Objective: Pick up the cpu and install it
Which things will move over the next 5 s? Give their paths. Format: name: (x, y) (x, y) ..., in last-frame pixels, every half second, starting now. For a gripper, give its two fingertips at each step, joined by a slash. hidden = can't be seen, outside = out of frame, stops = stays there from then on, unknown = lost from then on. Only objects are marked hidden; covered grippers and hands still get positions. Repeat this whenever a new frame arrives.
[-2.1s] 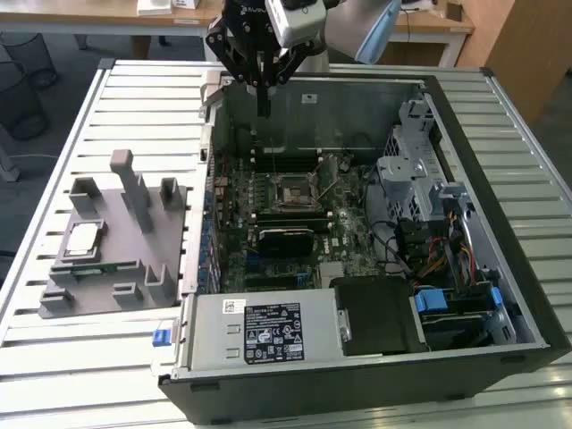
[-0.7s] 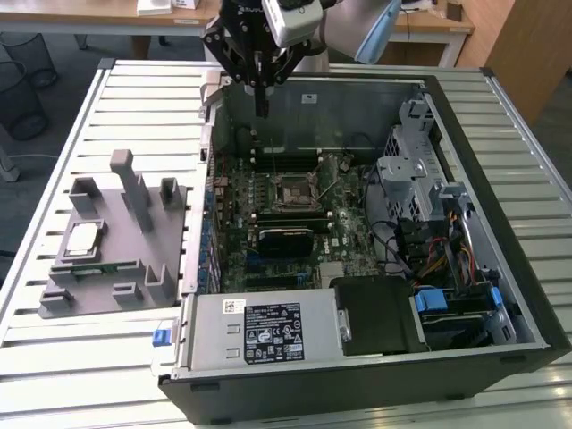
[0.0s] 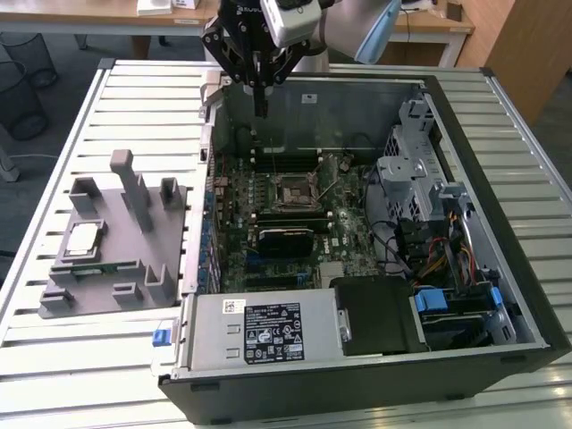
black robot gripper: (258, 115)/(265, 115) (257, 115)/(263, 115) (256, 116)/(262, 116) (255, 116)/(261, 116) (254, 116)/(260, 116) (253, 116)/(259, 116) (251, 116)/(257, 116) (249, 116)/(255, 116) (247, 117)/(253, 117) (245, 117)/(251, 117) (242, 117)/(248, 117)

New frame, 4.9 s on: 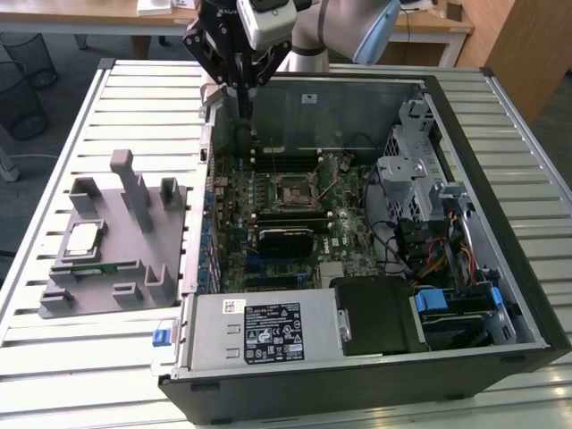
black robot gripper: (242, 117)/(248, 117) (241, 118)/(247, 118) (239, 118)/(246, 118) (238, 119)/(244, 119) (235, 119)/(241, 119) (233, 119)/(239, 119) (231, 119)/(237, 119) (228, 119)/(234, 119) (225, 120)/(231, 120) (221, 120)/(227, 120) (219, 120)/(225, 120)

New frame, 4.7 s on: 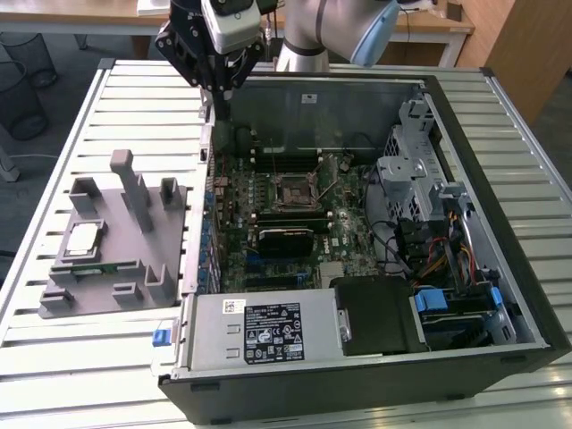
black robot gripper: (220, 120)/(226, 120) (218, 120)/(224, 120) (216, 120)/(222, 120) (214, 120)/(220, 120) (211, 121)/(217, 121) (209, 121)/(215, 121) (206, 122)/(212, 122) (202, 122)/(209, 122) (200, 122)/(206, 122) (197, 122)/(203, 122) (194, 123)/(201, 122)

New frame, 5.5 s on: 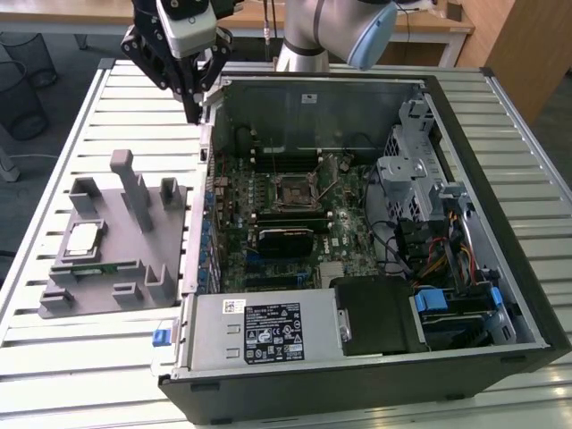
black robot gripper: (191, 123)/(198, 122) (189, 123)/(195, 123) (182, 124)/(189, 123) (173, 124)/(180, 123) (164, 125)/(171, 124) (155, 125)/(162, 124) (147, 125)/(153, 124) (139, 125)/(146, 125) (131, 126)/(137, 125) (122, 126)/(129, 125) (113, 127)/(120, 126)

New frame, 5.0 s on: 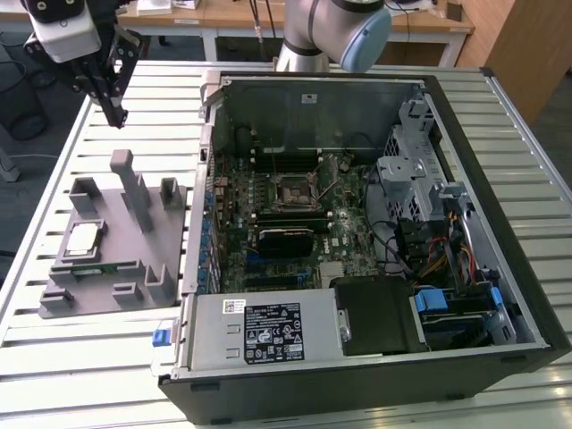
black robot gripper: (113, 127)/(120, 126) (106, 128)/(112, 127) (101, 131)/(107, 131) (98, 136)/(104, 135) (94, 141)/(100, 140) (84, 143)/(90, 142) (74, 145)/(80, 144) (64, 147)/(70, 146) (55, 149)/(61, 148) (47, 152)/(54, 151) (41, 155)/(47, 154)

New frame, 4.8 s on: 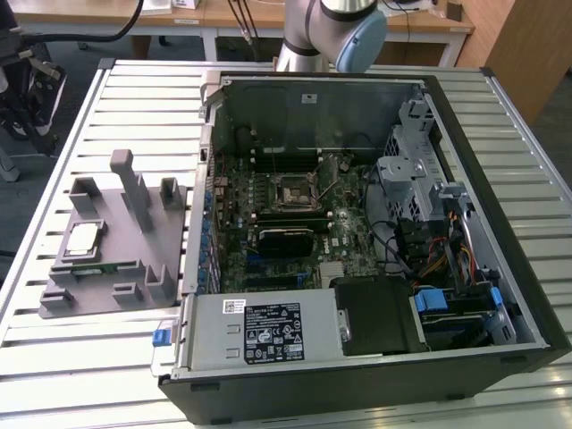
black robot gripper: (43, 154)/(49, 153) (37, 156)/(43, 156) (31, 159)/(37, 158) (28, 161)/(34, 160) (28, 162)/(35, 161) (29, 163)/(35, 162) (29, 164)/(36, 163) (31, 167)/(38, 166) (39, 172)/(45, 171) (48, 176)/(54, 175) (58, 180)/(64, 179)

